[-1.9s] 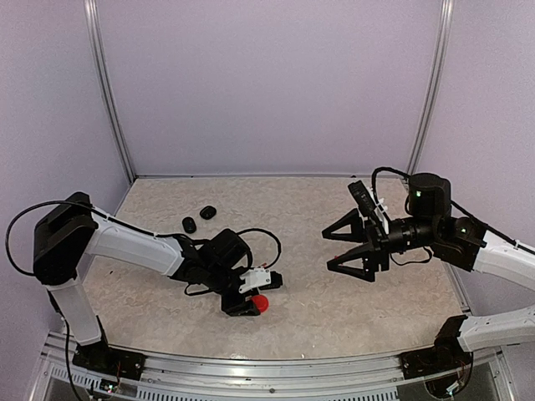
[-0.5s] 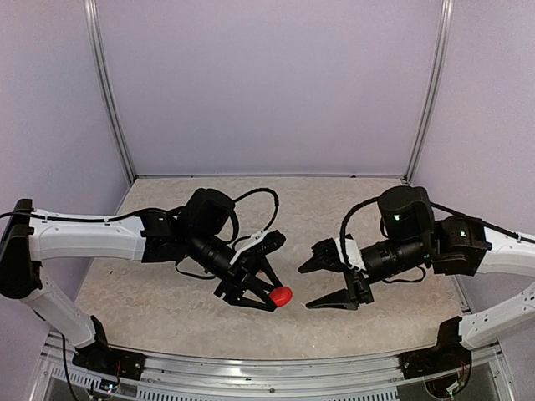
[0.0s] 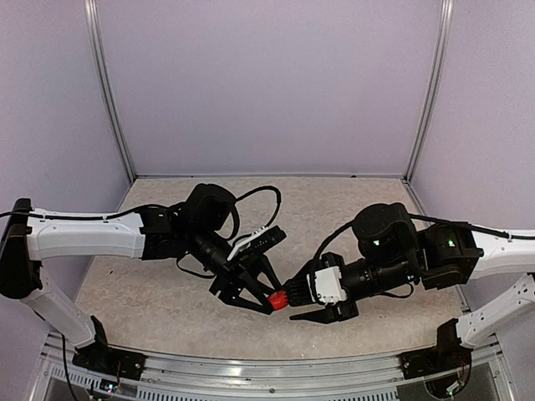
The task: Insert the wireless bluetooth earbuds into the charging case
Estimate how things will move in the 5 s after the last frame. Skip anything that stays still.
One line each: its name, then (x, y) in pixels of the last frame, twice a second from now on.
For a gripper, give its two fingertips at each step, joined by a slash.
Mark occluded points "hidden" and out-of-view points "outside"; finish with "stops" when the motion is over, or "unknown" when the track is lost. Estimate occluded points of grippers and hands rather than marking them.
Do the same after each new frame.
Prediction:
red charging case: (279, 299) (280, 301) (278, 303) (284, 293) (291, 265) (275, 268) (275, 270) (273, 270) (267, 264) (260, 258) (241, 246)
robot's left gripper: (283, 297)/(272, 310) (284, 298)/(272, 312) (283, 300)/(271, 314) (257, 221)/(257, 255) (237, 220)/(246, 262) (270, 267)/(272, 295) (275, 271)/(276, 289) (275, 272)/(275, 282) (272, 276)/(272, 287) (260, 264)/(260, 274) (235, 244)/(237, 252)
robot's right gripper: (292, 318)/(284, 288) (287, 313)/(282, 290) (284, 311)/(280, 298) (290, 299)/(289, 287) (296, 268)/(295, 258) (280, 270)/(280, 260) (280, 273)/(279, 263) (280, 273)/(279, 261) (284, 260)/(285, 242) (298, 239)/(303, 216) (319, 230)/(331, 220)

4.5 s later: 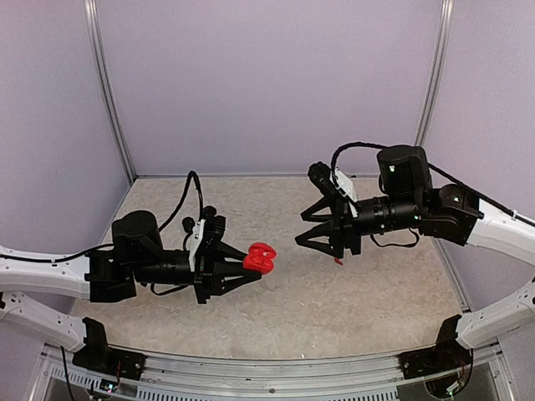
red charging case: (260, 258) (241, 246) (229, 238) (228, 237) (228, 236) (228, 236) (230, 239) (232, 243) (233, 245) (235, 250) (235, 253)
red earbud: (339, 261) (339, 261) (338, 261) (338, 261) (338, 261) (334, 265) (320, 280) (313, 290) (313, 290) (313, 291) (313, 296)
robot's left gripper: (260, 264)/(260, 274) (235, 244)/(237, 252) (229, 242)/(232, 250) (228, 241)/(231, 248) (228, 241)/(231, 248) (229, 241)/(231, 248) (231, 244)/(233, 251) (233, 249)/(235, 256) (234, 251)/(237, 258) (235, 256)/(238, 263) (235, 260)/(238, 267)
robot's right gripper: (298, 239)/(303, 216) (319, 230)/(331, 220) (320, 257)/(332, 249) (325, 259)/(336, 251) (331, 261)/(339, 256) (327, 260)/(331, 258) (310, 280)/(318, 276) (310, 283)/(319, 279) (307, 279)/(315, 275) (308, 288)/(315, 283) (307, 290)/(313, 286)

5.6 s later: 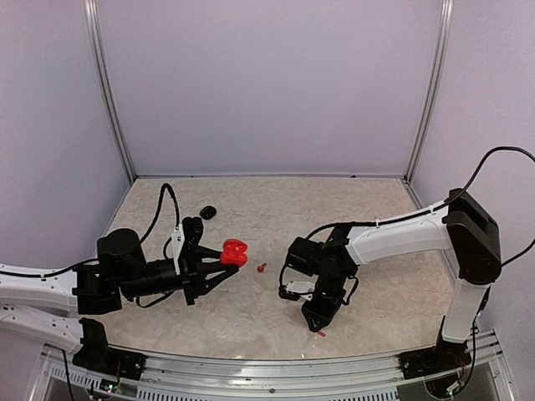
red charging case: (233, 253) (233, 254) (232, 255) (229, 252) (218, 248) (214, 250) (216, 260) (225, 264) (223, 248) (220, 233) (219, 227)
red earbud: (320, 333) (321, 334) (322, 335) (323, 335) (306, 288) (287, 222) (263, 236) (239, 238) (230, 231) (225, 222) (223, 219)
robot's left gripper: (234, 259)/(237, 266) (234, 259)/(236, 267) (232, 260)/(235, 268) (231, 259)/(234, 268) (221, 254)/(224, 262) (217, 254)/(221, 264) (219, 262)/(221, 273) (230, 270)/(229, 282) (230, 254)/(230, 265) (226, 241)/(228, 251) (229, 231)/(234, 239)
robot's right gripper: (313, 329)/(318, 323) (318, 335)/(324, 326) (317, 336)/(322, 329) (318, 335)/(321, 331) (301, 293)/(304, 290) (287, 228)/(289, 223) (264, 240)/(265, 233) (239, 245)/(238, 237) (227, 239)/(228, 231) (222, 229)/(224, 222) (223, 214)/(226, 209)

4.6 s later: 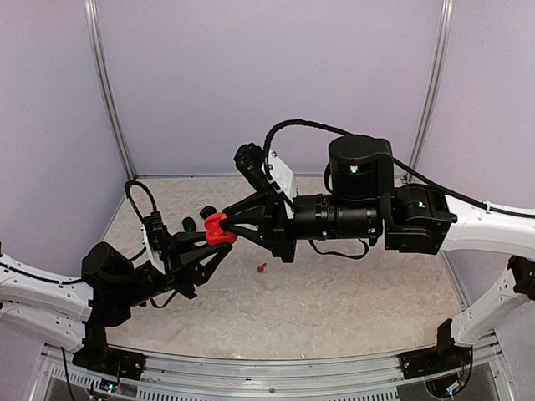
red charging case: (220, 230) (219, 226) (218, 223) (217, 219) (218, 219) (218, 218) (222, 228) (226, 240) (231, 247) stops
red earbud: (224, 220) (222, 219) (221, 218) (219, 216) (220, 217) (221, 218) (226, 229) (231, 242) (236, 248) stops
robot's left gripper: (226, 234)/(229, 243) (227, 229)/(233, 237) (225, 225)/(230, 233) (223, 223)/(229, 230) (224, 223)/(230, 231) (223, 223)/(229, 231) (219, 223)/(223, 231) (231, 245)/(232, 256) (236, 252)/(236, 263) stops
robot's right gripper: (222, 223)/(224, 216) (221, 216)/(225, 211) (220, 213)/(224, 208) (218, 215)/(222, 211) (221, 215)/(225, 211) (219, 221)/(231, 210) (234, 226)/(244, 201) (238, 241)/(245, 208) (239, 244)/(247, 212) (237, 245)/(245, 213) (235, 242)/(243, 210)

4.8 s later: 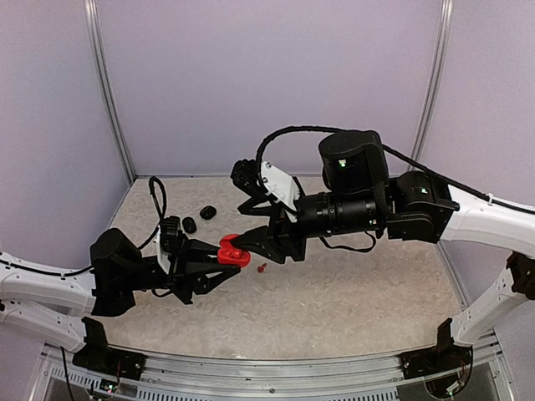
red charging case: (233, 251) (229, 243) (230, 243) (230, 243) (232, 245) (233, 245) (229, 236) (228, 241) (229, 236) (206, 218) (191, 210)
red earbud: (237, 252) (234, 243) (235, 243) (235, 243) (235, 246) (234, 247) (231, 238) (232, 244) (235, 239) (211, 221) (196, 212)
robot's left gripper: (238, 255)/(238, 265) (235, 248)/(234, 259) (236, 249)/(235, 260) (236, 249)/(235, 260) (239, 255)/(239, 265) (238, 250)/(238, 260) (235, 241)/(236, 251) (234, 248)/(234, 258) (233, 241)/(234, 250) (205, 219)/(207, 225) (194, 217)/(197, 220)
robot's right gripper: (232, 243)/(240, 211) (243, 237)/(252, 205) (240, 246)/(248, 214) (239, 244)/(247, 213) (235, 243)/(245, 212) (235, 238)/(245, 208) (228, 229)/(242, 200) (229, 236)/(240, 202) (234, 245)/(241, 208) (284, 199)/(294, 179) (264, 258)/(271, 246)

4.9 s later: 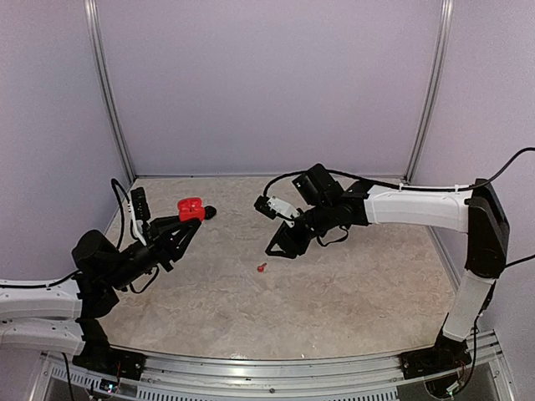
red charging case: (191, 210) (190, 211) (188, 210) (188, 210) (188, 210) (183, 208) (182, 211) stops
red earbud: (196, 211) (195, 213) (194, 211) (194, 211) (194, 211) (189, 209) (188, 213) stops
red earbud: (262, 267) (262, 267) (262, 267) (262, 269) (262, 269) hidden (262, 271) (275, 292) (290, 331) (294, 340) (296, 341)
robot's left gripper: (195, 216)/(198, 219) (194, 217)/(197, 221) (192, 216)/(195, 220) (192, 216)/(195, 220) (192, 216)/(195, 220) (186, 214)/(188, 217) (187, 218)/(189, 222) stops
robot's right gripper: (267, 253)/(275, 241) (251, 265)/(256, 253) (251, 267)/(256, 258) (261, 273)/(265, 267) (280, 288)/(283, 282) (261, 267)/(267, 259) (259, 271)/(263, 265) (267, 283)/(269, 279) (287, 341)/(288, 336) (297, 343)/(300, 332) (285, 343)/(291, 331)

